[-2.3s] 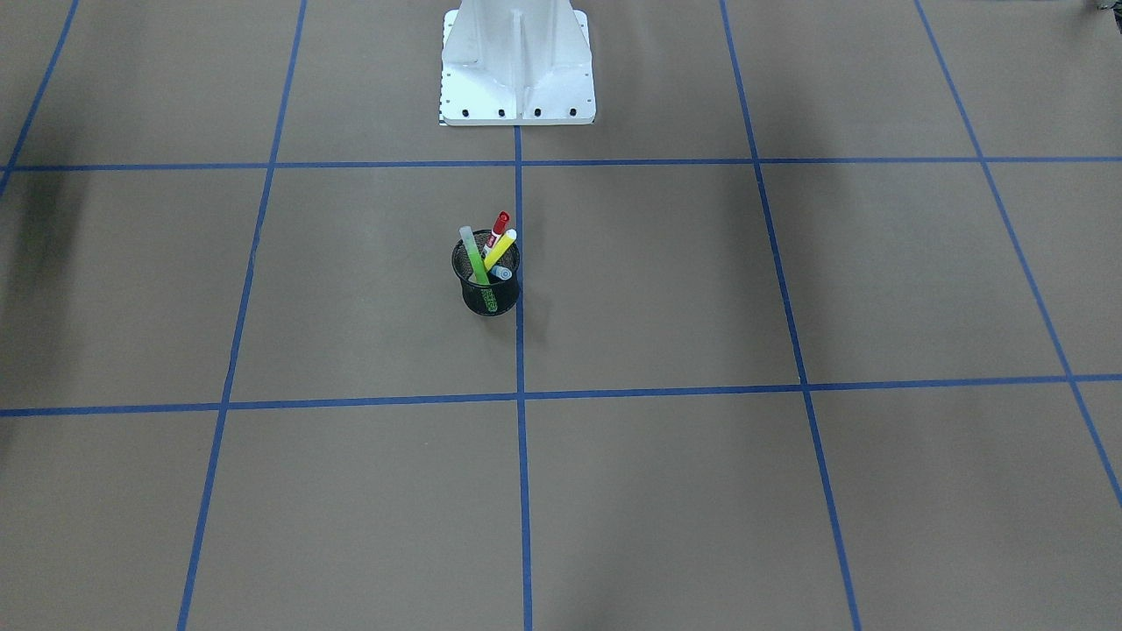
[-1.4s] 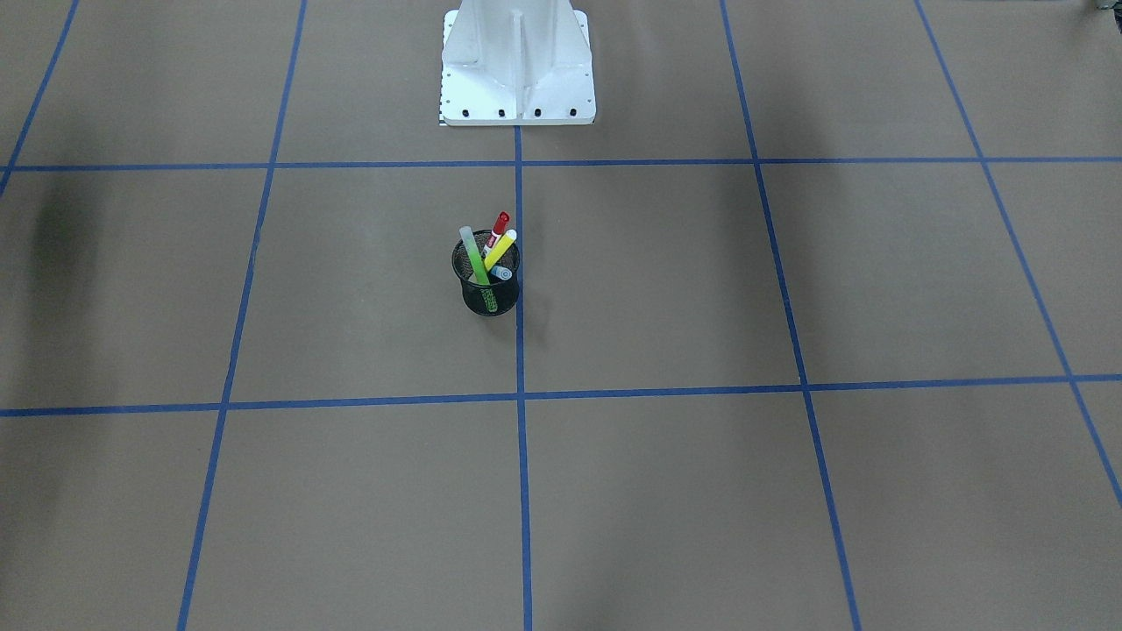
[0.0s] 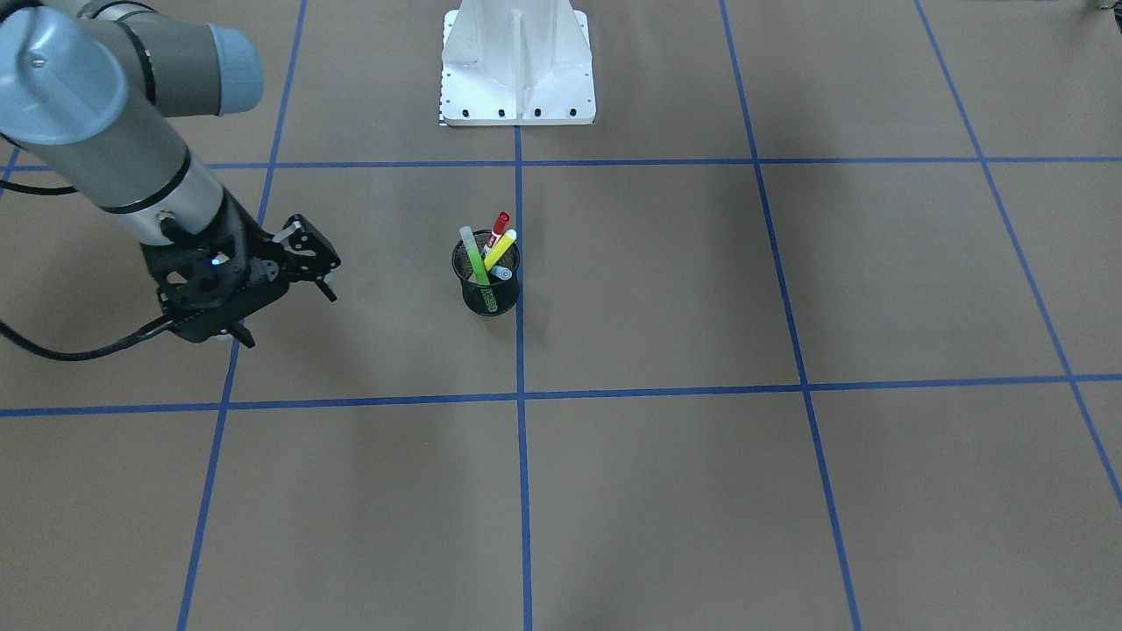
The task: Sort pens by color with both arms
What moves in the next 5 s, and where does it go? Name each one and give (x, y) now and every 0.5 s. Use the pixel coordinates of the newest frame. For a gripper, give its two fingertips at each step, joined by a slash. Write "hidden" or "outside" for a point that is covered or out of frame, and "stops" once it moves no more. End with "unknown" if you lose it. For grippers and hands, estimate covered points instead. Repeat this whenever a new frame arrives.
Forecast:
robot's right gripper: (326, 299)/(252, 342) (450, 289)/(382, 329) (515, 275)/(455, 309) (535, 266)/(481, 300) (541, 274)/(494, 304) (529, 279)/(488, 304) (511, 271)/(470, 296) (516, 266)/(474, 290) (519, 269)/(479, 290) (520, 271)/(488, 288) (515, 275)/(492, 288)

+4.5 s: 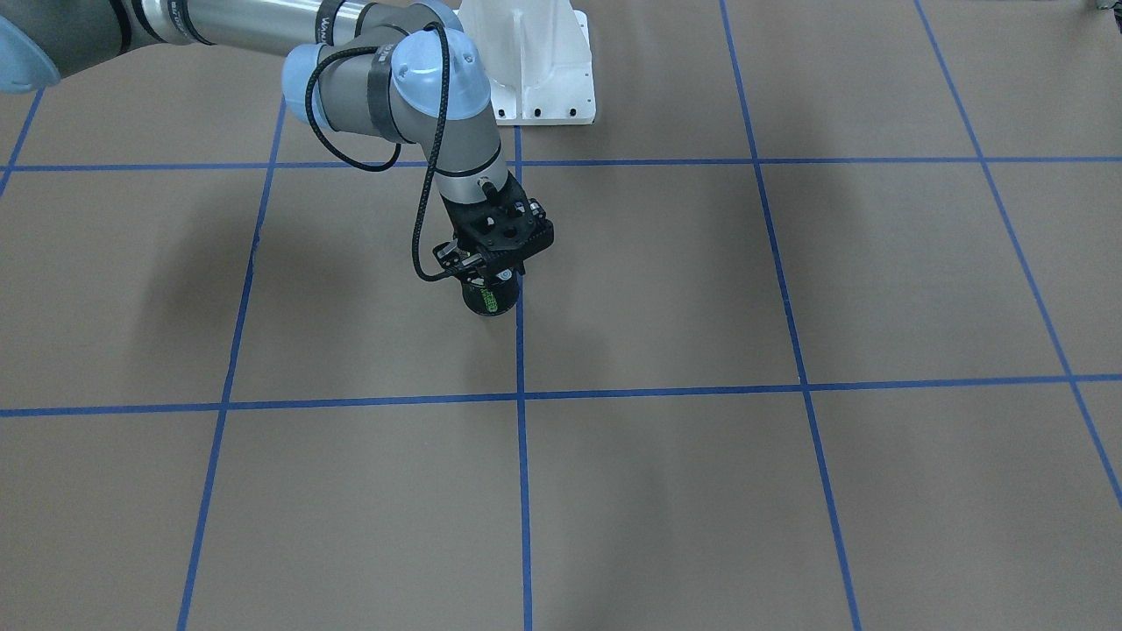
blue pen: (491, 279) (491, 279) hidden hidden hidden hidden hidden hidden (405, 374) (424, 378) (443, 381)
robot's left gripper: outside outside outside outside outside outside/(1056, 219) (988, 260)/(919, 237) (811, 244)/(746, 224) (729, 244)/(663, 225) (699, 247)/(631, 230) (694, 248)/(626, 230)
robot's right gripper: (520, 271)/(489, 288) (514, 276)/(492, 288) (512, 278)/(494, 287) (510, 278)/(499, 284) (514, 266)/(503, 272) (509, 260)/(496, 267) (469, 289)/(454, 295) (411, 370)/(395, 373) (404, 396)/(389, 397) (436, 379)/(423, 378) (450, 384)/(427, 384)

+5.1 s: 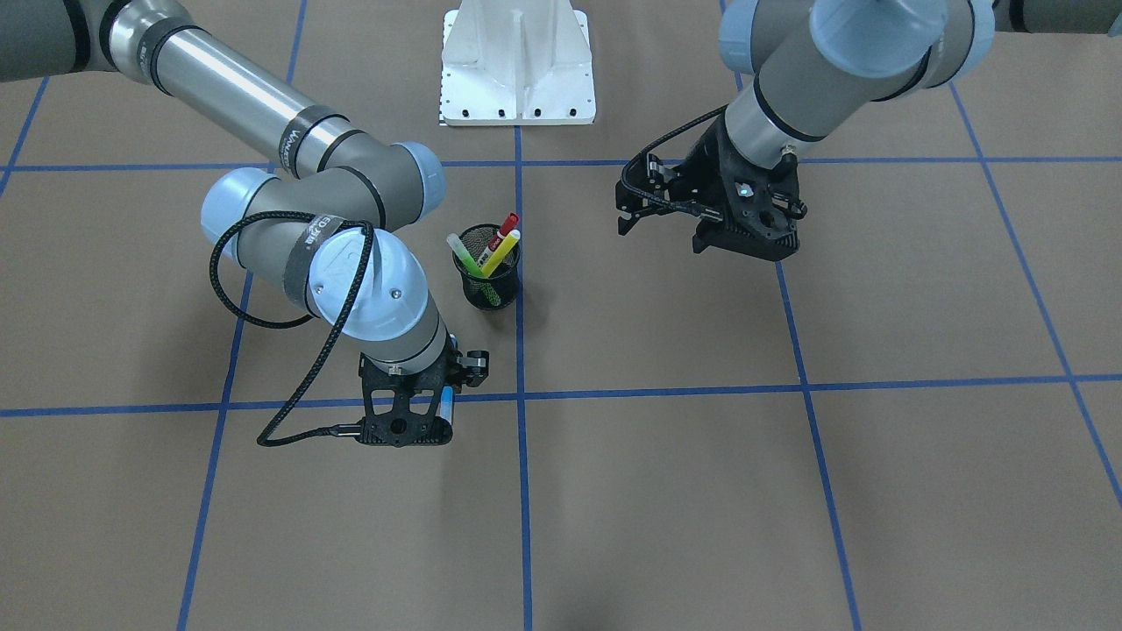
robot's left gripper: (692, 247)/(624, 229) (653, 231)/(587, 214) (601, 239)/(539, 228) (568, 225)/(509, 226) (551, 233)/(496, 235) (540, 234)/(491, 234) (528, 222)/(483, 220) (521, 220)/(486, 218) (518, 222)/(490, 220) (512, 221)/(494, 220) (506, 220)/(496, 219)
robot's right gripper: (456, 386)/(423, 387) (431, 403)/(355, 416) (367, 407)/(284, 423) (339, 403)/(254, 419) stops

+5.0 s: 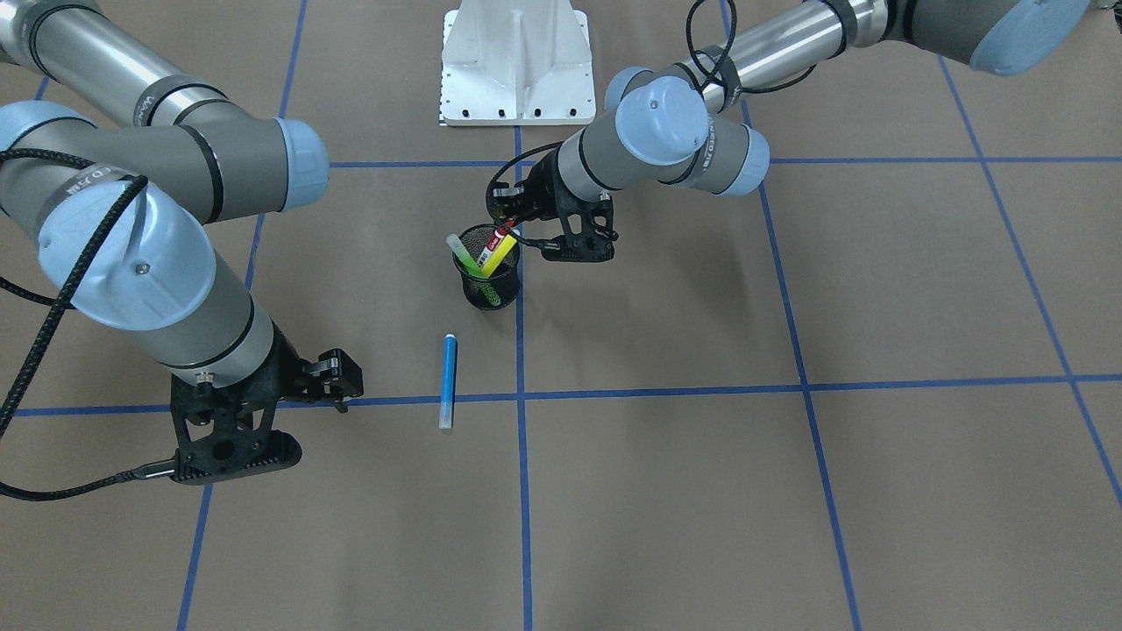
white marker with red cap: (491, 247) (497, 247) (504, 246) (510, 265) (516, 346) (514, 401) (494, 401) (476, 401) (472, 395) (467, 389) (465, 385)
robot's left gripper: (506, 220)/(496, 219) (504, 210)/(493, 208) (517, 204)/(505, 202) (541, 215)/(529, 214) (535, 294)/(522, 294) (542, 370)/(530, 372) (512, 374)/(500, 376) (488, 363)/(476, 364) (489, 359)/(474, 359) (498, 346)/(447, 346) (565, 367)/(496, 363)
robot's right gripper: (342, 406)/(256, 422) (342, 406)/(256, 422) (343, 405)/(257, 421) (352, 396)/(267, 412) (366, 364)/(284, 380) (368, 342)/(285, 357) (369, 340)/(287, 355) (370, 339)/(288, 355) (372, 339)/(290, 355) (378, 337)/(296, 354) (413, 330)/(334, 341)

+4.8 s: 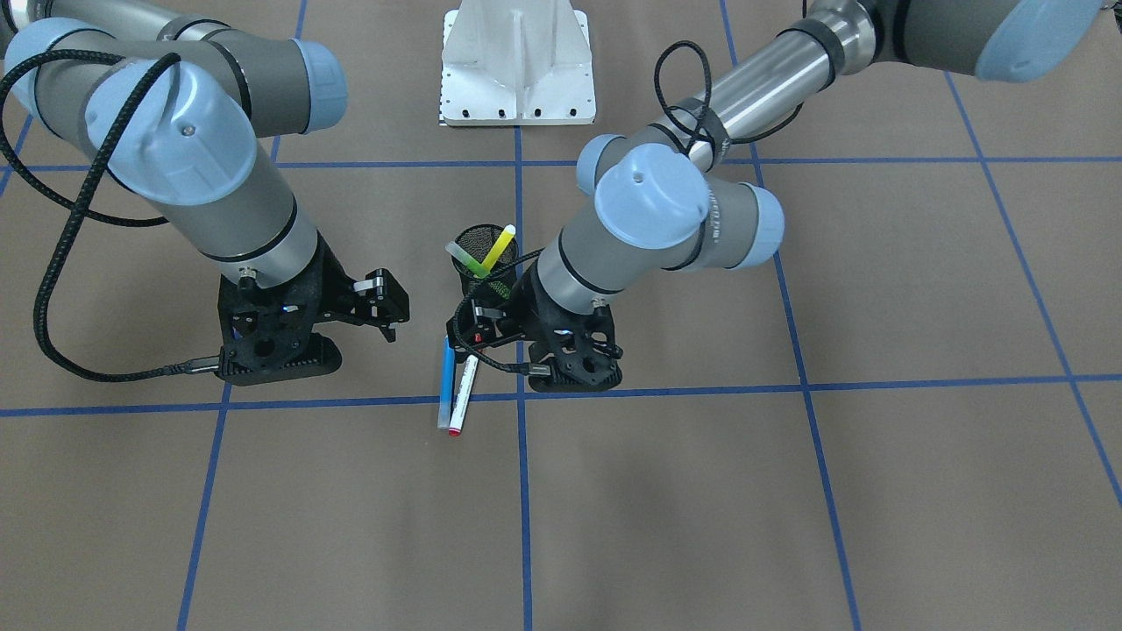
robot's left gripper: (531, 358)/(463, 356) (636, 372)/(570, 365) (720, 377)/(657, 370) (757, 379)/(696, 374) stops
robot's right gripper: (392, 335)/(310, 348) (454, 311)/(383, 327) (501, 255)/(436, 283) (497, 241)/(435, 262) (476, 248)/(413, 264) (480, 268)/(421, 283) (471, 268)/(416, 282) (477, 259)/(423, 272) (474, 251)/(422, 263) (484, 245)/(440, 256) (481, 247)/(445, 256)

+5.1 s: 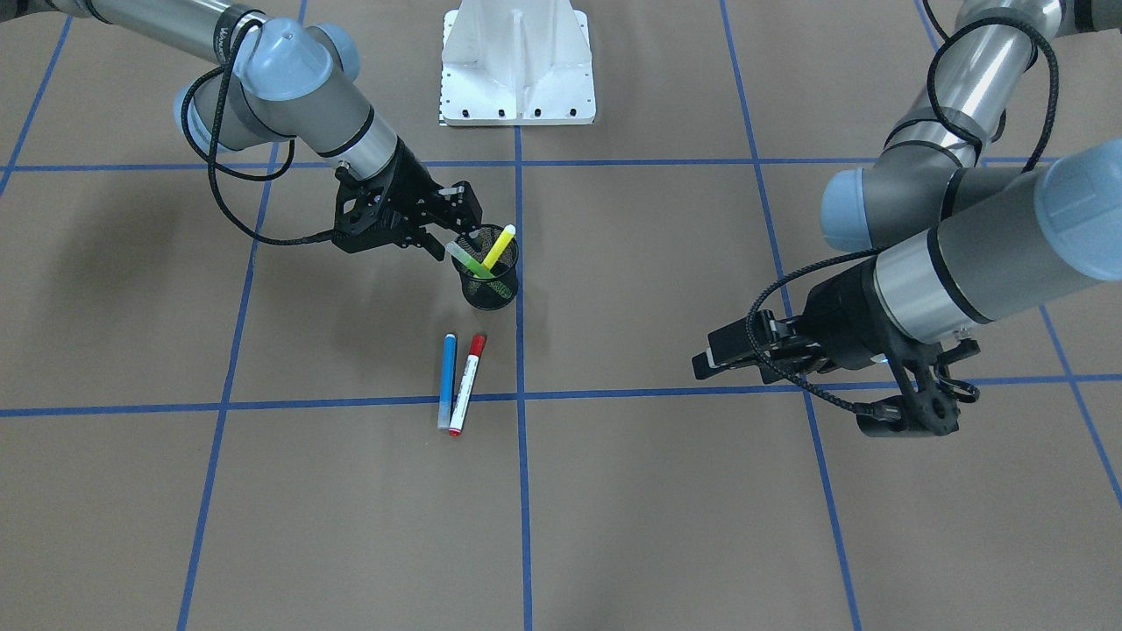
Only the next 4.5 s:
robot's right gripper: (480, 248)/(444, 257) (473, 254)/(442, 261) (474, 252)/(443, 259) (471, 252)/(448, 257) (474, 248)/(452, 254) (472, 250)/(449, 256) (470, 253)/(452, 257) (466, 255)/(454, 257) (457, 253)/(447, 256) (449, 238)/(438, 241)

